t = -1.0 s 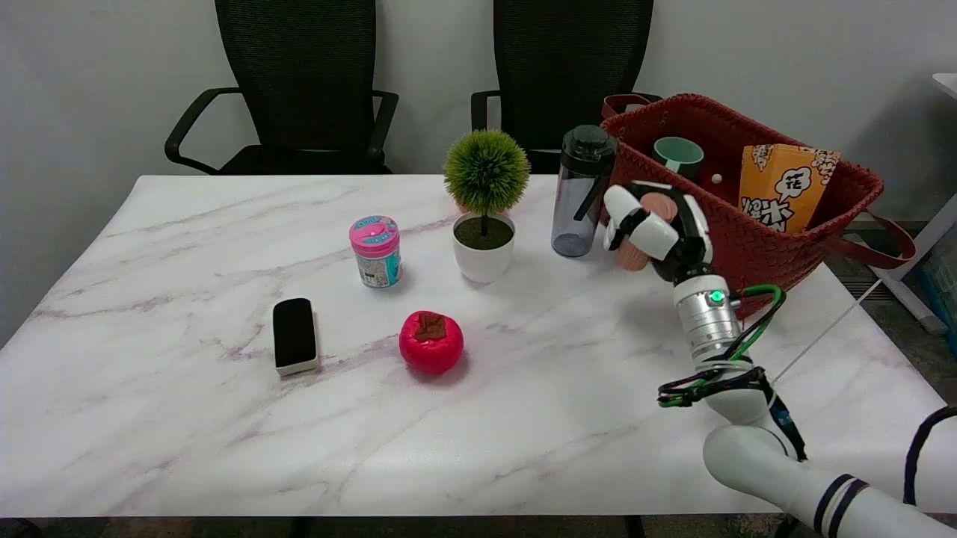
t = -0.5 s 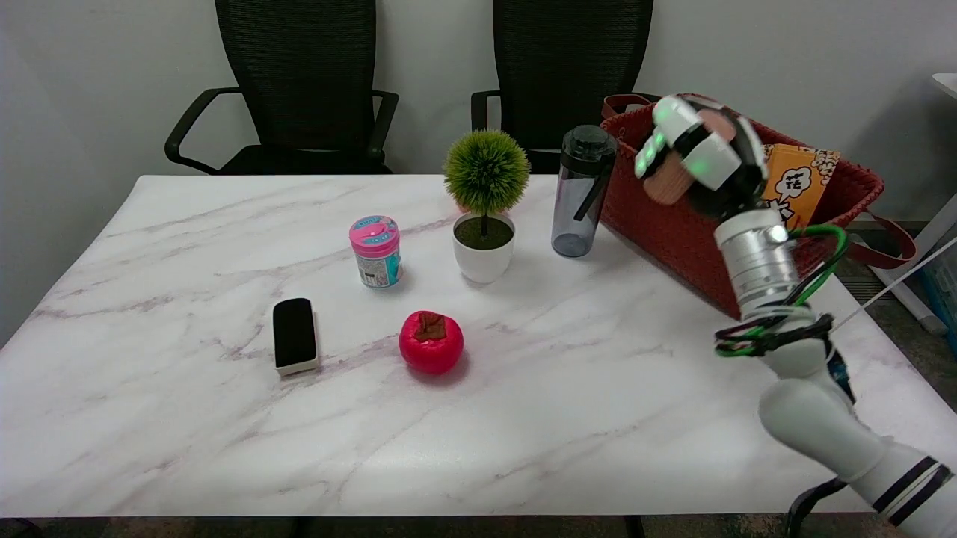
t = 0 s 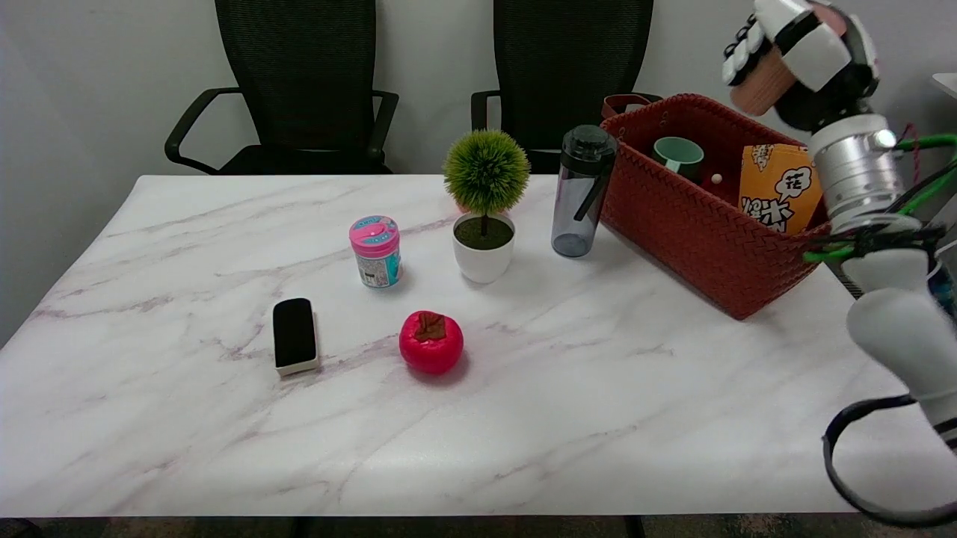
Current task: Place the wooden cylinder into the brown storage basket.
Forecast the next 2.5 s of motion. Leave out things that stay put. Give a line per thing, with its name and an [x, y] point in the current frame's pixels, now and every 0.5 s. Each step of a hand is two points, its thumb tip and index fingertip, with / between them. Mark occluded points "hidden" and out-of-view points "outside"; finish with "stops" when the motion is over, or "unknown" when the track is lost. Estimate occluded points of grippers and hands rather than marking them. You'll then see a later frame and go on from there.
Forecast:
wooden cylinder: [787, 61] [813, 37] [785, 68] [756, 100] [736, 123] [713, 169]
five-fingered robot hand: [728, 79]/[731, 49] [769, 69]/[776, 40] [731, 90]/[744, 78] [694, 111]/[711, 116] [670, 131]/[691, 135] [661, 143]/[675, 113]

